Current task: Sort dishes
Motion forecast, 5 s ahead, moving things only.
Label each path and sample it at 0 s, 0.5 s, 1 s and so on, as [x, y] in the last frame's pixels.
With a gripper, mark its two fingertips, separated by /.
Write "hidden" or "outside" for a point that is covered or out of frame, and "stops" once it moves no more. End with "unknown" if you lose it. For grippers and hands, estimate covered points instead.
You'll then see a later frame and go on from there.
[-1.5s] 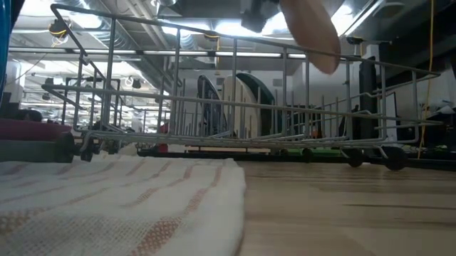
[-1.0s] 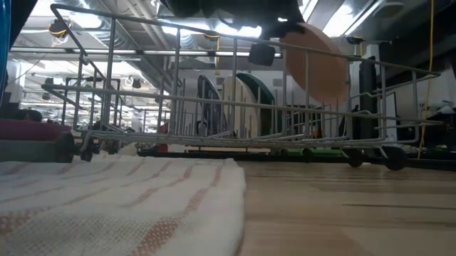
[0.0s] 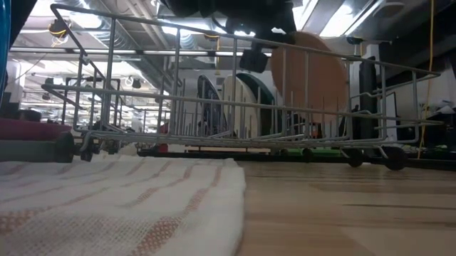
salmon orange plate: [309, 78] [313, 84] [318, 91] [322, 97] stops
robot's left gripper: [293, 41]/[295, 35] [303, 43]/[306, 37] [303, 58]/[313, 42] [319, 48]/[331, 28] outside outside [87, 23]/[90, 14] [59, 69]/[61, 67] [38, 106]/[36, 107] [45, 106]/[41, 108] [56, 108]/[50, 109]
robot's right gripper: outside outside outside outside outside outside outside/[424, 3] outside outside stops

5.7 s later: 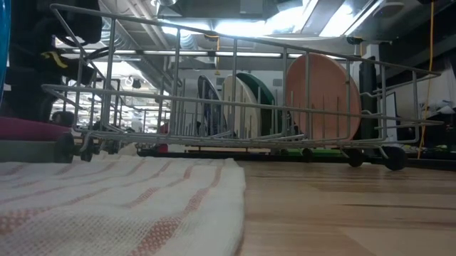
magenta plate: [26, 129] [26, 129] [27, 131] [30, 131] [32, 131] [35, 131] [37, 134] [37, 134] [39, 134] [38, 130] [39, 123]
gray wire dish rack: [241, 96] [241, 96] [241, 96] [241, 96] [242, 96] [242, 96] [242, 96] [243, 96] [248, 97] stops
robot's left gripper: [44, 134]/[38, 137] [51, 130]/[48, 133] [48, 136]/[47, 139] [38, 144]/[38, 147] [41, 147]/[41, 147] [42, 132]/[42, 132] [51, 123]/[51, 123] [50, 124]/[51, 126] [57, 127]/[57, 134] [49, 140]/[47, 145] [48, 142]/[47, 142]

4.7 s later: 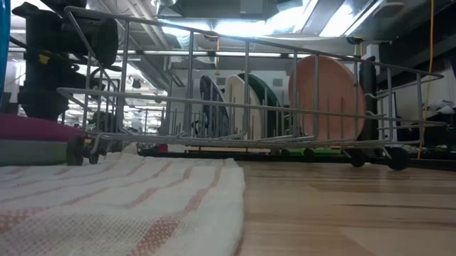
magenta plate: [38, 129] [40, 119] [41, 133] stops
glossy blue container: [3, 53] [3, 53] [3, 53] [3, 53] [3, 53] [3, 53] [3, 53] [4, 55] [7, 64] stops
robot's left gripper: [48, 141]/[47, 144] [47, 141]/[47, 141] [46, 128]/[46, 128] [44, 116]/[44, 116] [49, 81]/[49, 81] outside outside outside outside outside outside

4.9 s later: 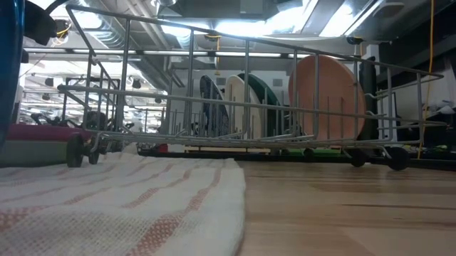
magenta plate: [41, 133] [41, 133] [42, 133] [43, 133] [43, 134] [43, 134] [43, 131] [34, 105] [26, 68] [51, 35] [99, 6]
robot's right gripper: outside outside outside outside outside outside outside/[294, 6] outside/[295, 8] outside/[294, 8] outside/[291, 8] outside/[305, 13]

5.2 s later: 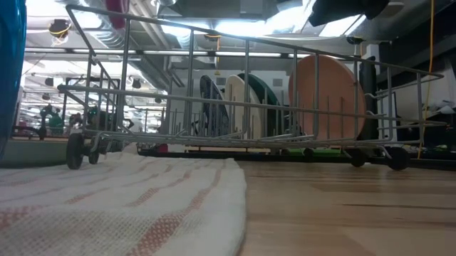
magenta plate: [116, 0] [118, 0] [177, 0] [181, 27] [185, 55] [184, 77] [185, 84] [188, 86] [183, 98] [184, 84] [182, 86]
robot's left gripper: outside outside outside outside [194, 28]/[194, 28] [186, 47]/[186, 47] [186, 62]/[186, 62] [188, 56]/[188, 56] [182, 71]/[182, 71] [186, 53]/[186, 53] [184, 55]/[184, 55]
robot's right gripper: [315, 1]/[313, 13] [320, 9]/[320, 14] [306, 19]/[307, 21] [297, 39]/[299, 39] [303, 50]/[304, 49] stops

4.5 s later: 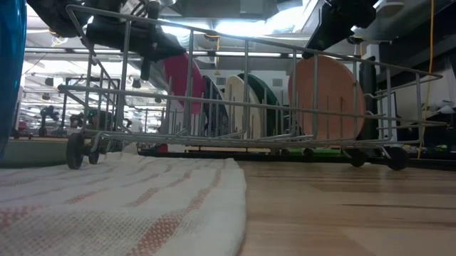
magenta plate: [184, 84] [182, 86] [181, 88] [181, 92] [181, 98] [182, 104] stops
robot's left gripper: [186, 53]/[186, 53] [184, 55]/[184, 55] [180, 52]/[180, 52] [174, 72]/[174, 72] [172, 78]/[174, 73] [167, 56]/[169, 46] outside outside outside outside outside
robot's right gripper: [304, 51]/[305, 50] [305, 51]/[305, 50] [307, 54]/[307, 52] [308, 54]/[307, 52] [307, 54]/[307, 52] [310, 55]/[308, 54] [317, 54]/[314, 57] [317, 52]/[317, 58] [312, 47]/[313, 54] [300, 35]/[302, 44] [289, 26]/[291, 35]

